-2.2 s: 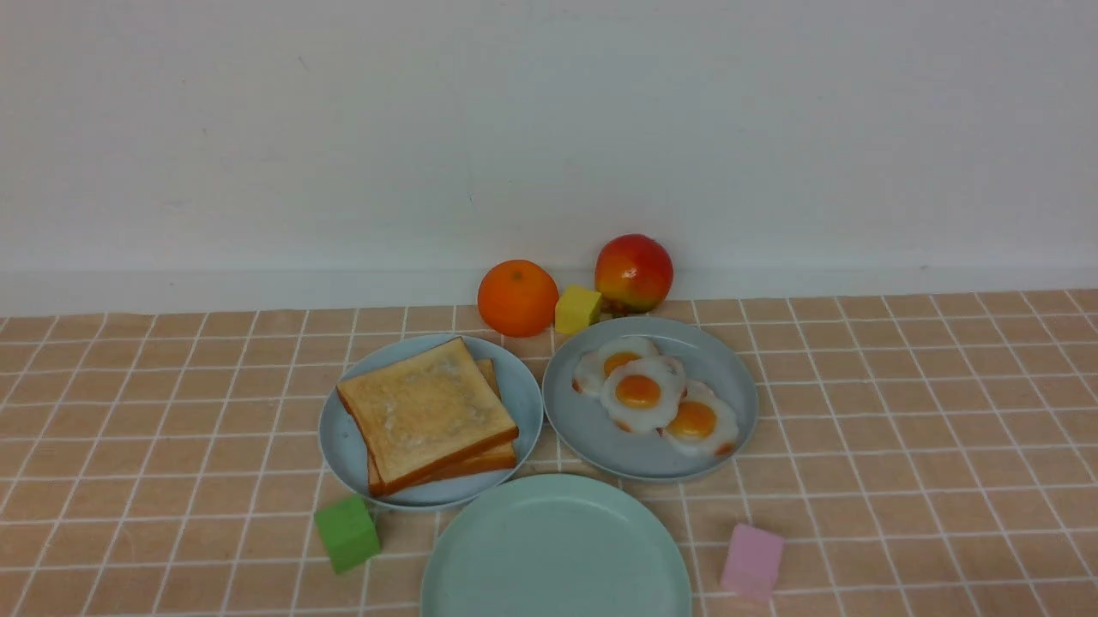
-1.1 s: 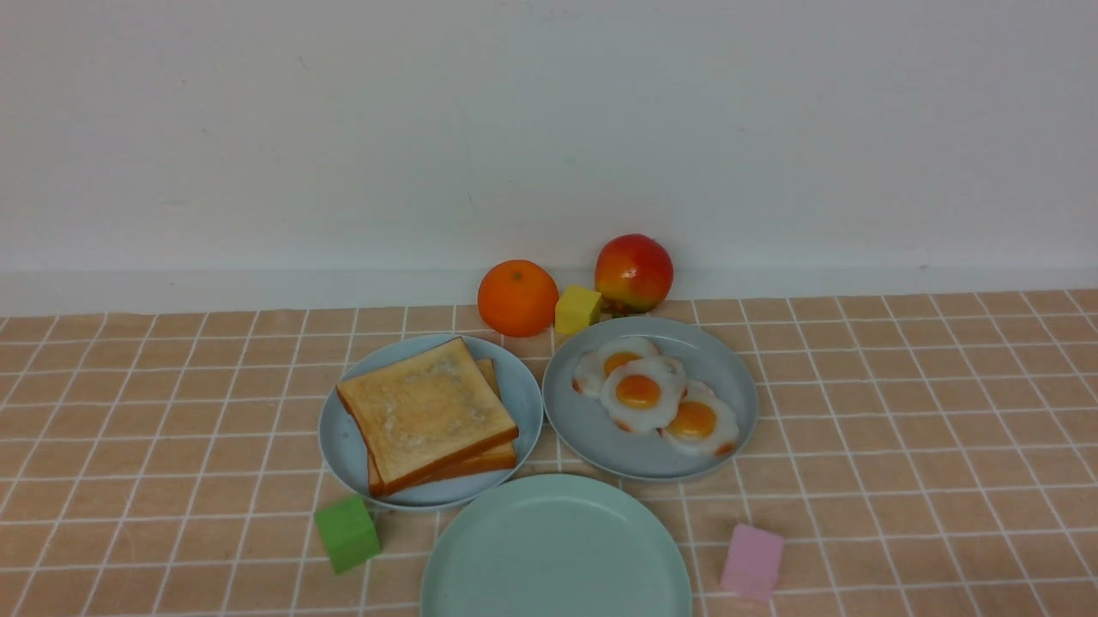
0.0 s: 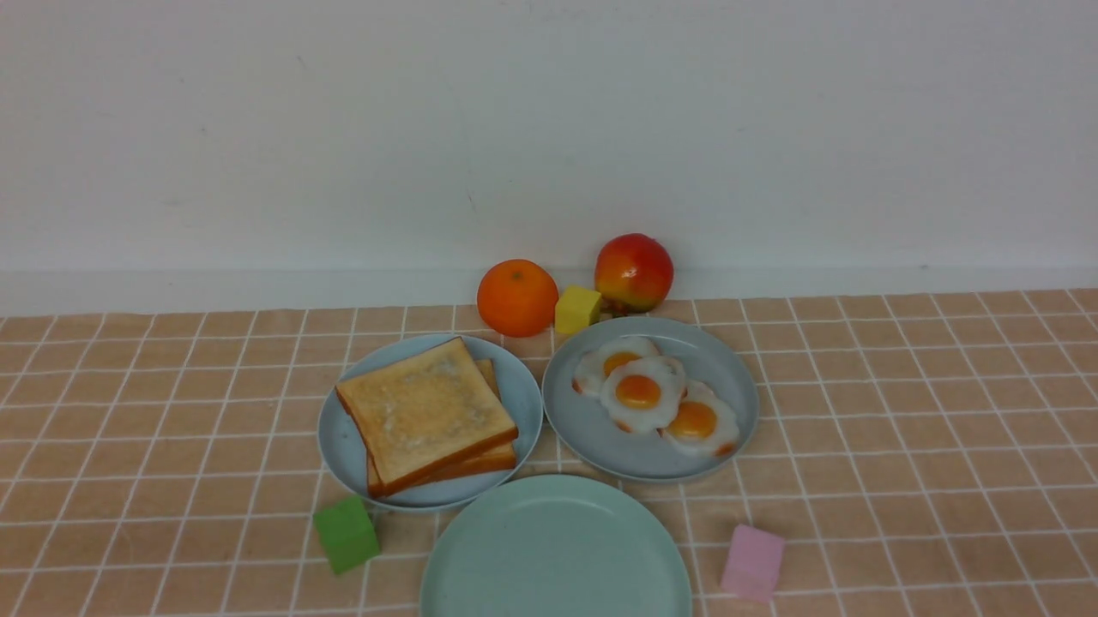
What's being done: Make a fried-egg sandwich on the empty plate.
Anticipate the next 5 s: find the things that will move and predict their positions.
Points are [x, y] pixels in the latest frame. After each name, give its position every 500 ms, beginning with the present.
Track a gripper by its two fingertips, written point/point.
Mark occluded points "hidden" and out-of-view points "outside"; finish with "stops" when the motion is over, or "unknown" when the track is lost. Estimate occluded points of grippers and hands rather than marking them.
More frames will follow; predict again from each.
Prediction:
toast slice: [427, 413] [427, 413] [427, 413] [427, 413] [427, 413] [429, 412] [447, 377] [539, 532] [559, 574] stops
robot's left gripper: outside outside [95, 453]/[133, 425] [290, 416]/[326, 392] [345, 433]/[401, 404] [359, 424]/[381, 412] [365, 360]/[368, 359] [502, 550]/[506, 549] [485, 567]/[507, 561] [440, 474]/[507, 479] [467, 467]/[467, 467]
robot's right gripper: outside outside outside [780, 577]/[812, 570] [763, 566]/[794, 560] [766, 565]/[797, 556] [767, 571]/[798, 563] [768, 572]/[798, 564] [772, 566]/[804, 557] [767, 354]/[824, 355] [681, 336]/[725, 351]

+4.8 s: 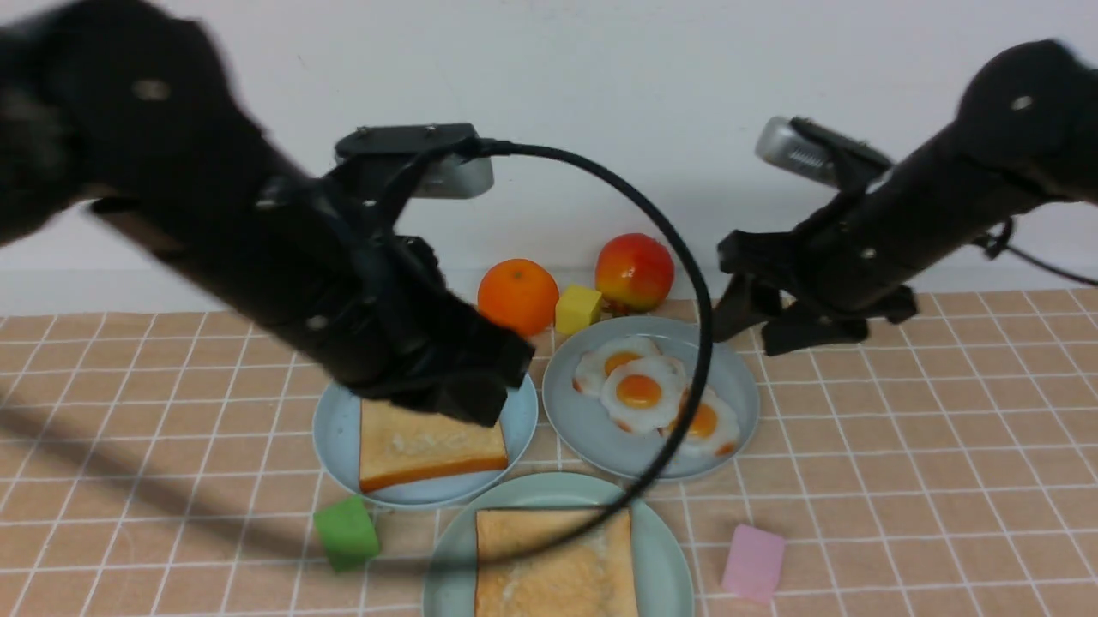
toast slice: [431, 423] [431, 423] [431, 423] [431, 423] [431, 423] [431, 423] [431, 423] [431, 423] [447, 437] [520, 517] [557, 559]
fried egg: [642, 392] [642, 392] [642, 392] [642, 392] [594, 507] [561, 583] [561, 586] [561, 586] [561, 586] hidden hidden
robot's left gripper: [483, 407]/[494, 409] [449, 487]/[449, 487] [449, 487]/[449, 487] [397, 473]/[397, 473] [270, 463]/[271, 463] [308, 502]/[312, 502] [287, 383]/[336, 374] [351, 425]/[390, 410] [371, 429]/[378, 426] [462, 458]/[466, 458] [484, 566]/[495, 563]
robot's right gripper: [711, 329]/[760, 342] [661, 362]/[703, 378] [645, 374]/[678, 391] [670, 371]/[680, 375] [601, 512]/[612, 511] [576, 553]/[608, 546] [717, 449]/[778, 427] [825, 523]/[863, 498] [834, 547]/[864, 527] stops

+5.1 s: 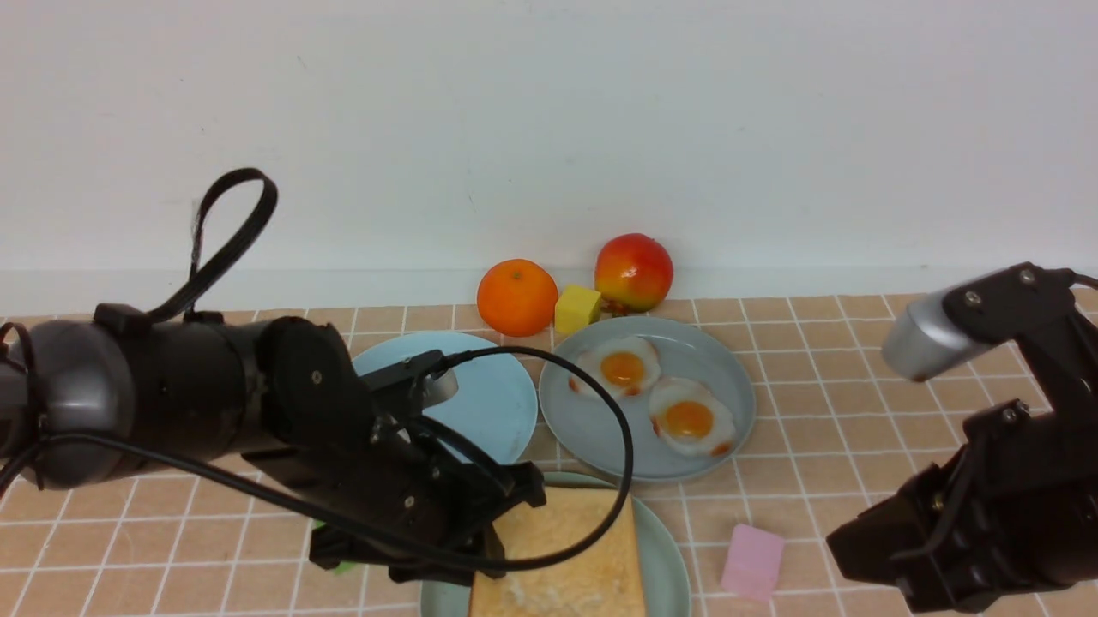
robot's left gripper: [480, 568]/[498, 563] [413, 545]/[484, 534] [160, 613]/[187, 615] outside outside outside outside outside stops
robot's right gripper: [836, 555]/[866, 534] [900, 583]/[925, 560] outside outside outside outside outside outside outside outside outside

